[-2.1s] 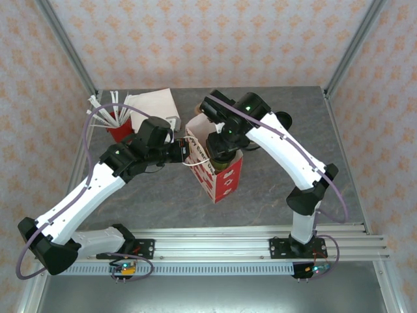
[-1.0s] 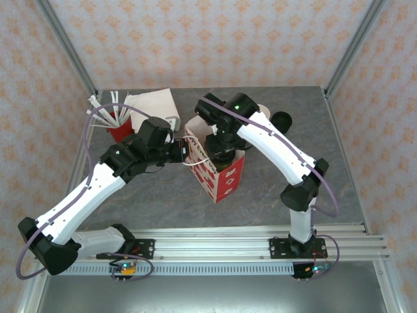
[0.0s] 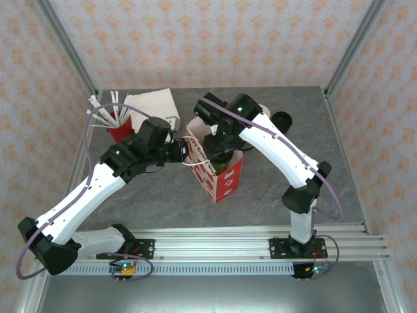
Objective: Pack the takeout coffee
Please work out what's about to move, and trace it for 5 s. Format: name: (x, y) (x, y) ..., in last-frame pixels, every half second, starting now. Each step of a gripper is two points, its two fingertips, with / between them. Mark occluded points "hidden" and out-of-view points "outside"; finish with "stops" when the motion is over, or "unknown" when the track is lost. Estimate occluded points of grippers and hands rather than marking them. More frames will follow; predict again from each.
robot's right gripper: (213, 154)/(229, 148) (216, 157)/(232, 150) (216, 157)/(232, 150) (216, 157)/(231, 150) (217, 157)/(233, 150) (217, 159)/(232, 152) (216, 162)/(231, 155) (218, 165)/(232, 158) (219, 165)/(233, 158) stops

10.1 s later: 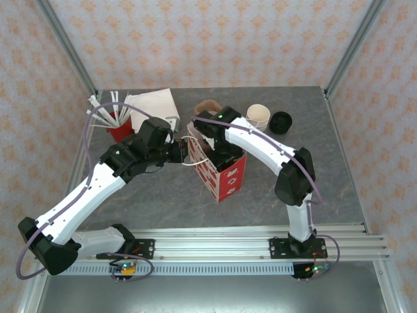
red and white paper bag: (216, 160) (217, 160) (217, 160) (216, 160) (216, 159) (216, 158) (216, 158) (204, 153) stops
green coffee cup with black lid: hidden hidden hidden (221, 171) (221, 173) (221, 173) (221, 173) (208, 168) stops
robot's left gripper: (186, 148)/(187, 148) (186, 148)/(187, 148) (186, 148)/(187, 148) (186, 148)/(187, 148) (186, 148)/(187, 148) (186, 148)/(187, 148) (183, 147)/(184, 147) (172, 140)/(173, 140) (169, 140)/(170, 140) (161, 137)/(177, 135) (111, 107)/(133, 99)
robot's right gripper: (220, 170)/(232, 162) (217, 170)/(233, 160) (215, 169)/(232, 158) (212, 164)/(230, 153) (210, 157)/(228, 146) (209, 147)/(229, 136) (224, 126)/(248, 118) (264, 117)/(288, 118) (261, 118)/(284, 119) (255, 117)/(277, 119) (232, 124)/(253, 119)

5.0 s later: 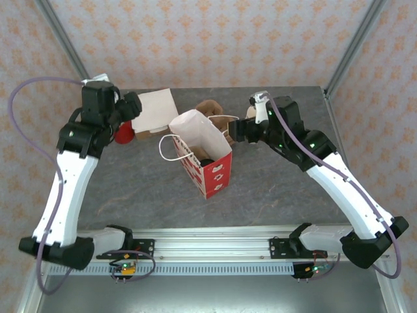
white wrapped straw: hidden (116, 112) (116, 112) (116, 112) (117, 113) (116, 108) (108, 96) (136, 95) (190, 117) (198, 137) (198, 142)
robot's left gripper: (110, 107)/(133, 99) (100, 105)/(114, 100) (107, 99)/(115, 96) (107, 98)/(113, 95) (110, 99)/(116, 96) (109, 95)/(111, 94) (86, 75)/(88, 74) (112, 54)/(113, 54) (188, 99)/(189, 99) (200, 111)/(206, 113) (179, 97)/(190, 99)
robot's right gripper: (232, 124)/(253, 119) (226, 126)/(246, 120) (225, 126)/(245, 121) (223, 128)/(243, 122) (223, 128)/(242, 122) (222, 128)/(242, 123) (222, 129)/(241, 123) (232, 123)/(254, 119) (255, 121)/(279, 119) (253, 124)/(277, 123) (244, 128)/(267, 125)

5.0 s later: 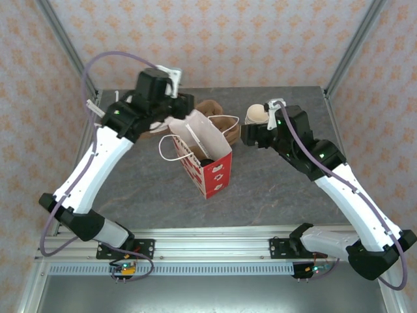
white paper napkin: (152, 110) (152, 110) (152, 110) (152, 110) (152, 109) (152, 108) (152, 102) (154, 89) (157, 97) (153, 107) (152, 110)
robot's left gripper: (180, 98)/(191, 100) (138, 109)/(148, 106) (158, 105)/(168, 103) (163, 116)/(173, 115) (165, 116)/(170, 115) (167, 115)/(168, 115) (166, 106)/(167, 106) (159, 83)/(160, 83) (171, 100)/(171, 100) (158, 109)/(166, 108) (146, 120)/(155, 119)
robot's right gripper: (245, 128)/(267, 125) (233, 134)/(254, 129) (233, 135)/(255, 129) (230, 132)/(252, 127) (230, 133)/(252, 127) (230, 133)/(252, 127) (230, 133)/(252, 127) (232, 132)/(253, 127) (232, 132)/(254, 127) (232, 132)/(254, 127) (232, 136)/(253, 130)

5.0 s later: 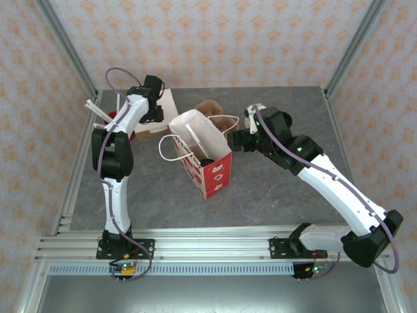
white paper napkin: (152, 110) (152, 110) (152, 110) (152, 110) (153, 109) (154, 109) (154, 109) (154, 109) (154, 108) (151, 102) (142, 86)
red straw holder cup: (121, 128) (121, 128) (117, 128) (112, 128) stops
robot's left gripper: (146, 120)/(155, 120) (139, 118)/(149, 117) (131, 120)/(140, 119) (128, 117)/(137, 115) (129, 121)/(138, 118) (131, 120)/(135, 119) (132, 120)/(133, 119) (132, 118)/(132, 118) (133, 114)/(133, 114) (136, 91)/(136, 91) (128, 72)/(129, 72)

